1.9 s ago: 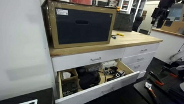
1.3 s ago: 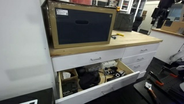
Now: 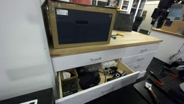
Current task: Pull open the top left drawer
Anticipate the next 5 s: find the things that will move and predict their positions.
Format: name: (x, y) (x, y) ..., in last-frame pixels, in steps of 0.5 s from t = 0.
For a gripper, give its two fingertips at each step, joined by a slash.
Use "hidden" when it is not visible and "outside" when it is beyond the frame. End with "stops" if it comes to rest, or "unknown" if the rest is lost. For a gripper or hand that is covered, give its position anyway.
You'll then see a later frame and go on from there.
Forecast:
gripper: (158, 25)/(152, 25) (151, 31)/(145, 30) (142, 40)/(135, 40) (137, 45)/(129, 44) (133, 50)/(124, 48) (130, 56)/(120, 54) (124, 57)/(114, 54) (117, 60)/(108, 56) (110, 61)/(102, 56) (107, 62)/(100, 57) (104, 63)/(98, 57)

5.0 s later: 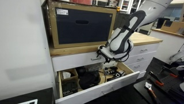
gripper: (104, 63)/(98, 57) (105, 64)/(98, 58) (105, 64)/(99, 58) (105, 65)/(99, 59) (104, 65)/(99, 59) (104, 66)/(99, 59) (104, 67)/(99, 60) (105, 68)/(100, 61) (106, 75)/(100, 67) (118, 94)/(106, 86) (114, 78)/(104, 72)

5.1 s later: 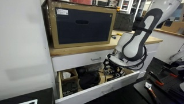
gripper: (113, 75)/(104, 69) (110, 65)/(103, 60) (106, 67)/(99, 62) (103, 68)/(96, 63) (103, 67)/(95, 62) (104, 64)/(97, 58) (107, 61)/(101, 54) (107, 63)/(101, 56) (105, 64)/(99, 58) (104, 65)/(98, 59) (104, 66)/(98, 59)

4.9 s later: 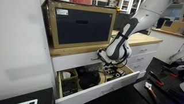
wide white drawer with metal handle: (90, 59) (90, 59) (90, 60) (90, 60) (90, 61) (90, 61) (91, 63) (93, 67) (94, 68) (93, 66) (93, 66)
gripper: (104, 66)/(98, 59) (104, 66)/(98, 59) (103, 67)/(98, 60) (104, 68)/(99, 61) (105, 68)/(99, 61) (105, 68)/(100, 61) (108, 70)/(102, 63) (116, 75)/(107, 69) (115, 71)/(105, 68) (108, 59)/(99, 55) (106, 50)/(98, 44)

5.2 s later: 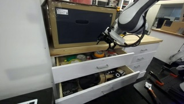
wide white drawer with metal handle: (93, 66) (93, 66) (93, 67) (94, 67) (94, 68) (95, 69) (95, 70) (96, 72) (97, 73) stops
gripper: (106, 50)/(98, 44) (105, 54)/(97, 48) (104, 58)/(97, 52) (104, 59)/(96, 54) (103, 60)/(98, 58) (102, 61)/(102, 61) (105, 64)/(105, 64) (106, 66)/(106, 66) (109, 69)/(109, 69) (109, 68)/(109, 68) (122, 61)/(118, 62)

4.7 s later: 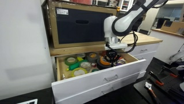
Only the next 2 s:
gripper: (112, 67)/(112, 67) (126, 58)/(120, 59) (138, 53)/(129, 57) (141, 38)/(135, 40) (141, 31)/(136, 33)

